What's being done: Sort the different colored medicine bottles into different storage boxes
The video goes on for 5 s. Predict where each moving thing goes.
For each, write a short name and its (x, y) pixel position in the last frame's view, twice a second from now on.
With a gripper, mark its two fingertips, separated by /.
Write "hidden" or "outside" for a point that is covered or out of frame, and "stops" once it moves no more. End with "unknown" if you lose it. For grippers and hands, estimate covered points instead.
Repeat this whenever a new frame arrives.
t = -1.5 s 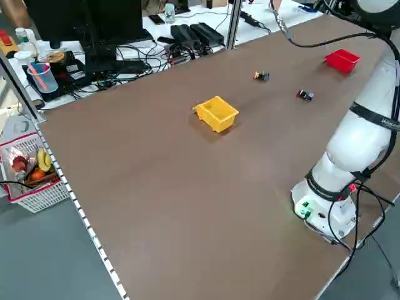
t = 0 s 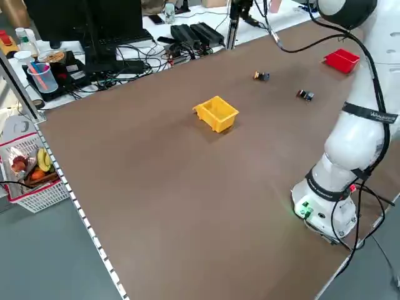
small dark bottle with yellow cap: (262, 76) (262, 76) (262, 76) (262, 76) (262, 76) (262, 77) (261, 77) (256, 68) (249, 57) (238, 49) (220, 56)
left gripper: (233, 21)/(236, 17) (245, 42)/(249, 37) (256, 61)/(260, 55) (260, 73)/(263, 67) (263, 81)/(266, 74) (263, 81)/(266, 75) (264, 81)/(266, 76) (259, 72)/(261, 67) (252, 61)/(254, 56) (243, 53)/(244, 48) (225, 61)/(227, 56)
right gripper: outside outside (306, 78)/(311, 71) (307, 91)/(311, 85) (307, 99)/(311, 93) (307, 99)/(310, 93) (306, 98)/(310, 93) outside outside outside outside

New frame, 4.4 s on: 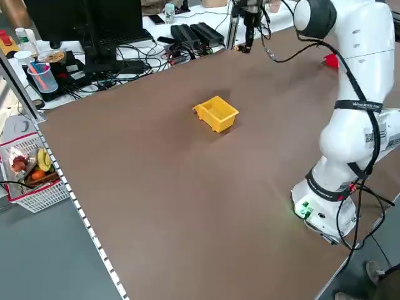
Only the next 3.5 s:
small dark bottle with yellow cap: (243, 48) (220, 51) (221, 79) (222, 97) (222, 112) (222, 115) stops
left gripper: (247, 52)/(249, 47) (225, 56)/(227, 51) (224, 84)/(226, 79) (223, 97)/(226, 92) (221, 106)/(226, 100) (215, 80)/(220, 74) (209, 45)/(213, 40) (204, 17)/(207, 13)

